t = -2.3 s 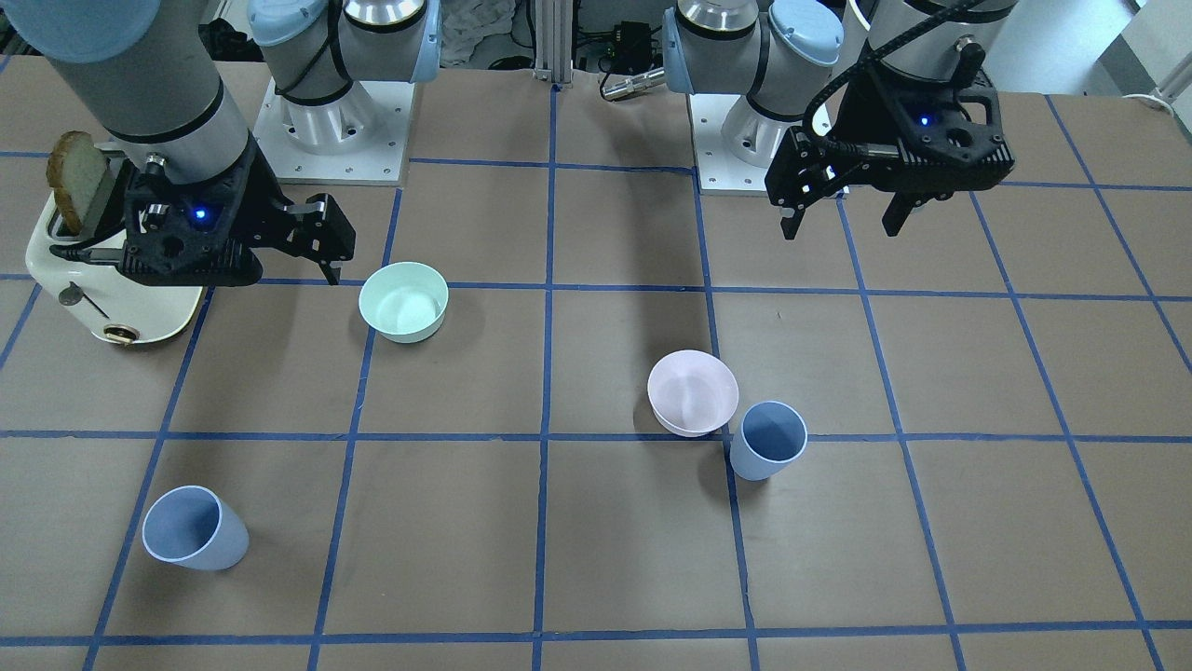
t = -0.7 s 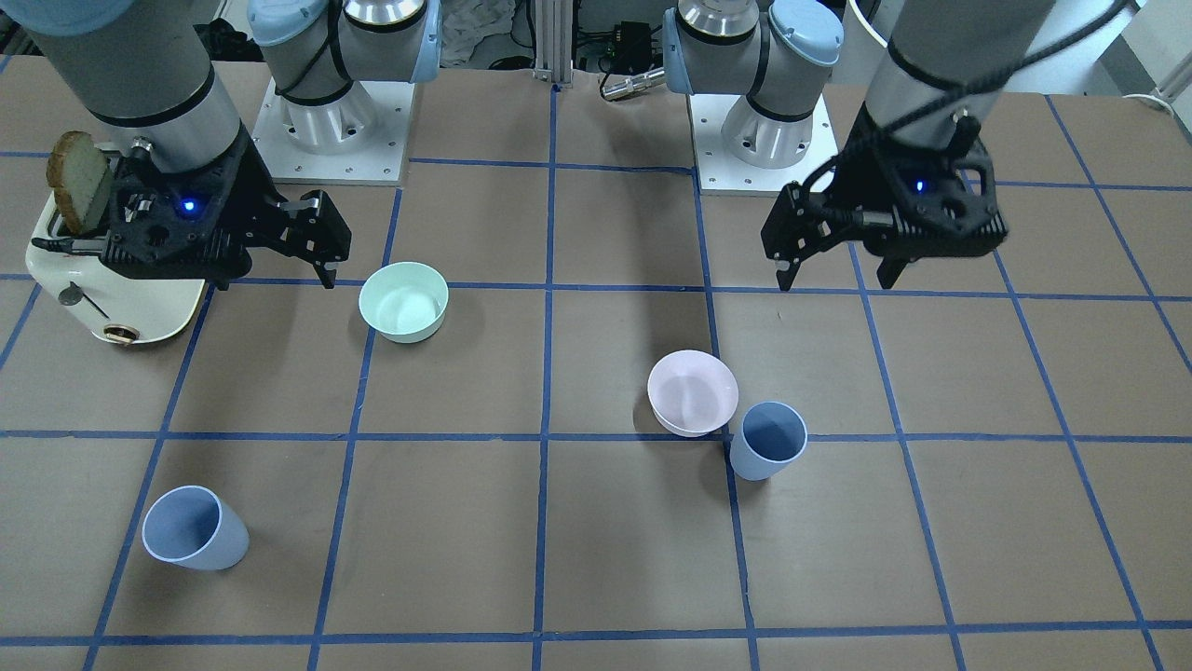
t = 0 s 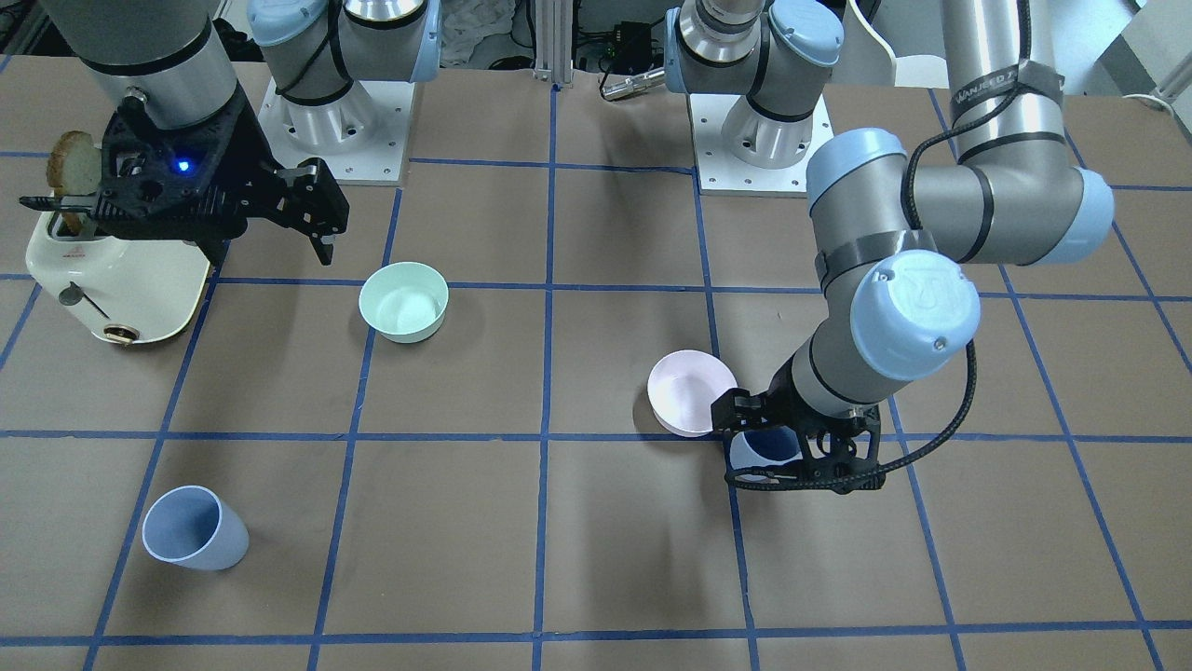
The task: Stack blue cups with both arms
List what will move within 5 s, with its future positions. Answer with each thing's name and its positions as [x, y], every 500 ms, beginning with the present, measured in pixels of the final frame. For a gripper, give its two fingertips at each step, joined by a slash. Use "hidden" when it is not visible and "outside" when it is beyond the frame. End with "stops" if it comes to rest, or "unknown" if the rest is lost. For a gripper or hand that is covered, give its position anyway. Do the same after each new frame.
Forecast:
blue cup: [767, 440] [767, 440] [732, 466] [691, 497] [650, 527] [598, 513] [546, 499] stops
blue cup: [196, 527] [196, 527] [196, 527] [196, 527] [196, 527] [196, 527] [196, 527] [197, 527] [226, 520] [340, 493] [455, 466]
robot's left gripper: [805, 431]/[731, 431] [780, 447]/[713, 447] [752, 454]/[739, 454] [737, 497]/[733, 497] [626, 524]/[622, 524] [544, 513]/[540, 514] [518, 506]/[514, 507] [533, 502]/[497, 507] [612, 431]/[525, 445] [704, 233]/[616, 247] [802, 202]/[713, 201]
robot's right gripper: [327, 260]/[228, 261] [297, 291]/[199, 290] [167, 380]/[65, 382] [132, 446]/[28, 451] [161, 489]/[67, 498] [169, 518]/[80, 525] [199, 528]/[118, 533] [193, 530]/[151, 533] [164, 532]/[160, 532] [228, 518]/[224, 518] [433, 470]/[429, 470]

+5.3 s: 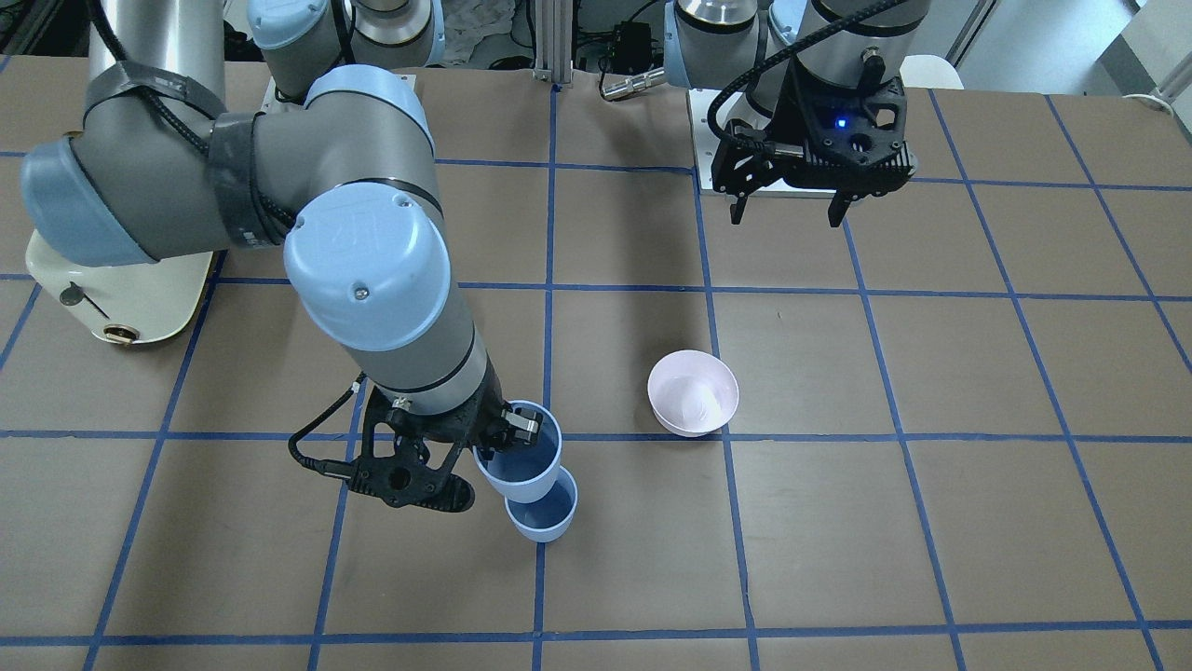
blue cup: [520, 451] [530, 459] [538, 467] [537, 476] [535, 485] stops
robot's left gripper: [826, 223]/[737, 221] [840, 226]/[751, 224] [845, 211]/[756, 210] stops
robot's right gripper: [487, 449]/[483, 448] [503, 446]/[499, 445] [508, 461]/[504, 460] [508, 465]/[504, 464] [506, 471]/[502, 471] [520, 490]/[474, 481] [502, 464]/[415, 446] [394, 368]/[292, 365] [359, 288]/[255, 289] [355, 285]/[255, 283] [351, 278]/[252, 275]

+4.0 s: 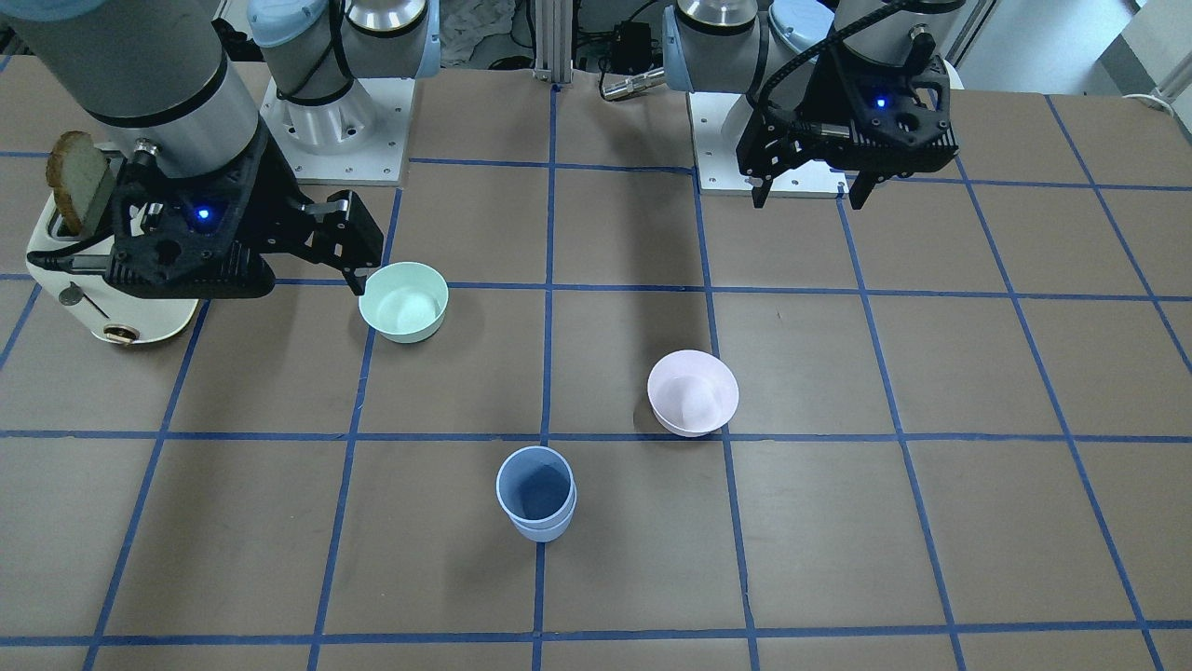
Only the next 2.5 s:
robot's right gripper: [359, 288]/[255, 289] [355, 285]/[255, 283] [351, 278]/[252, 275] [336, 274]/[235, 271] [328, 228]/[228, 223] [328, 216]/[229, 213]

